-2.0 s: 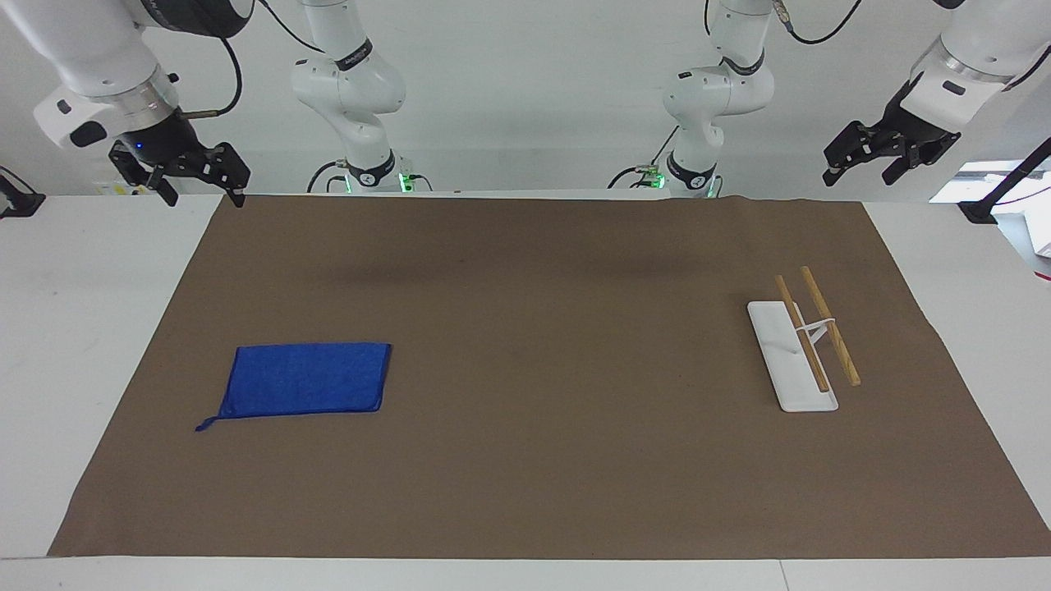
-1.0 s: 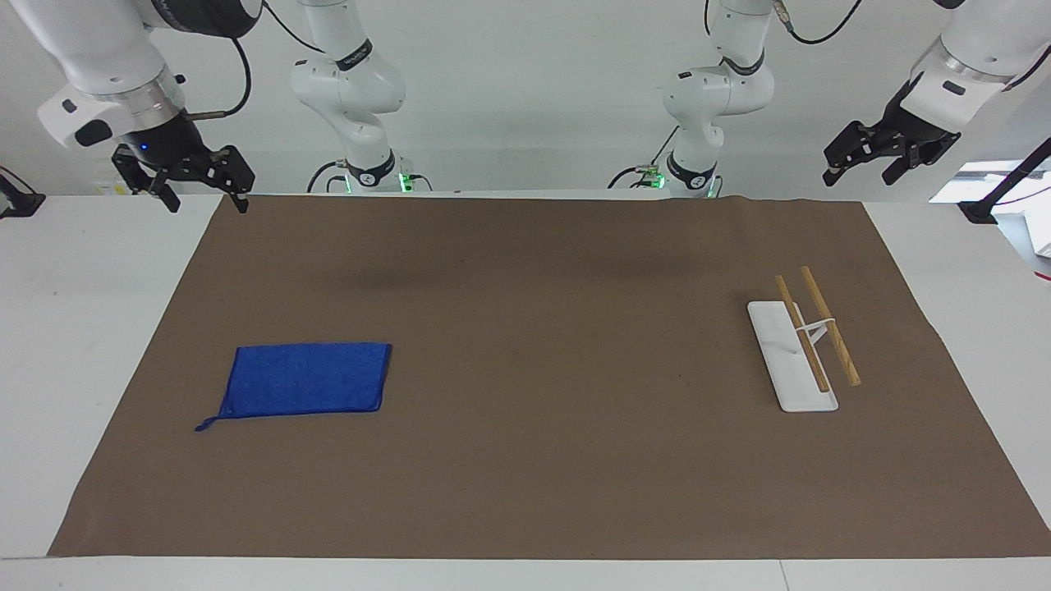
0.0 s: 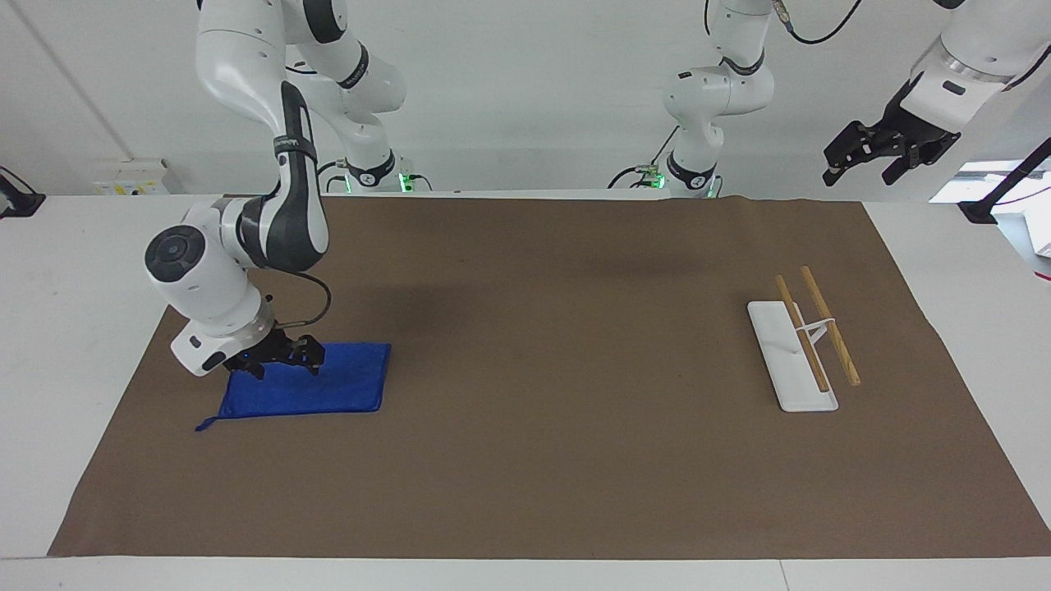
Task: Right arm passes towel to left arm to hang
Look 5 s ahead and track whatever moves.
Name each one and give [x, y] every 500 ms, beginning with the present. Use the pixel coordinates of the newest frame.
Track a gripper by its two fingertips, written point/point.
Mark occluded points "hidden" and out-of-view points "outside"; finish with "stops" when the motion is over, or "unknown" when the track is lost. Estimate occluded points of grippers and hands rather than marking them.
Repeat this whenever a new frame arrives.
blue towel: [307, 379] [307, 379] [307, 379] [308, 378] [310, 375] [350, 347] [444, 307] [537, 274] [555, 269] [577, 256] [586, 238]
robot's left gripper: [832, 181]/[887, 178] [832, 181]/[887, 179] [832, 181]/[887, 178] [832, 181]/[887, 178] [832, 181]/[887, 178] [830, 180]/[885, 178] [829, 177]/[883, 175] [800, 168]/[845, 153] [666, 221]/[698, 198] [649, 262]/[677, 236] [613, 289]/[639, 259]
robot's right gripper: [263, 375]/[314, 371] [275, 377]/[321, 372] [282, 379]/[323, 373] [292, 378]/[311, 375] [299, 371]/[301, 371] [329, 337]/[331, 337] [423, 298]/[425, 298] [517, 266]/[518, 267] [541, 260]/[541, 261] [568, 246]/[569, 247] [576, 231]/[577, 232]

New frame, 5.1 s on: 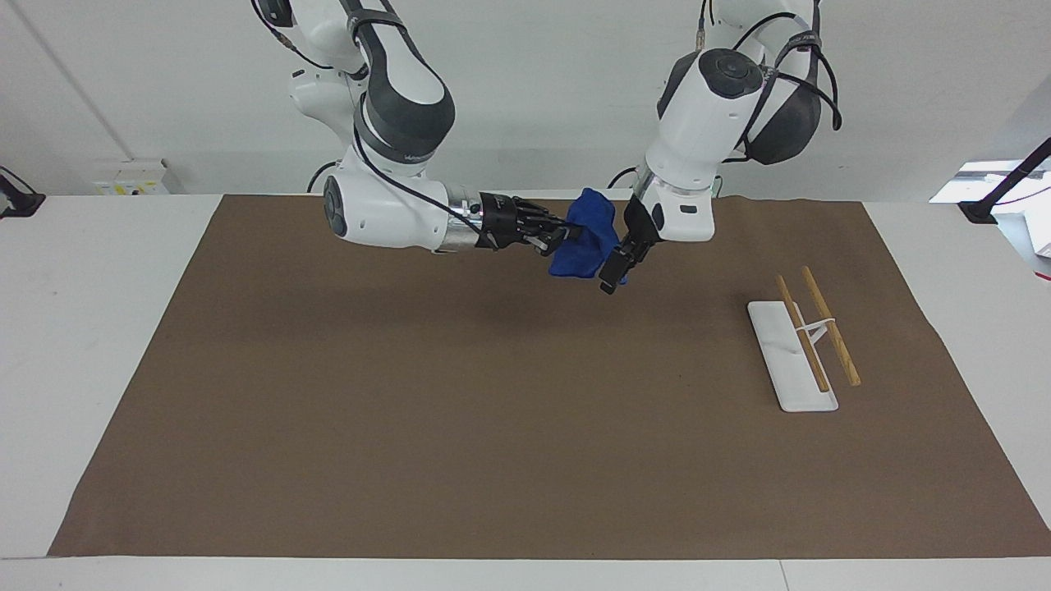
blue towel: [586, 236] [585, 235] [585, 236] [616, 274] [688, 324] [756, 325] [771, 336] [828, 352] [830, 354] [822, 360] [816, 366]
robot's left gripper: [609, 291]/[636, 262] [612, 286]/[629, 267] [614, 275]/[615, 274] [635, 279]/[636, 278] [681, 279]/[682, 278] [777, 294]/[778, 293] [838, 319]/[838, 318] [911, 323]/[910, 322] [900, 314]/[900, 313] [894, 307]/[894, 296] [893, 309]/[897, 275]
robot's right gripper: [576, 228]/[578, 229] [575, 226]/[576, 227] [575, 226]/[576, 228] [553, 229]/[568, 242] [398, 269]/[444, 278] [249, 239]/[311, 244] [218, 179]/[285, 186] [204, 196]/[271, 200] stops

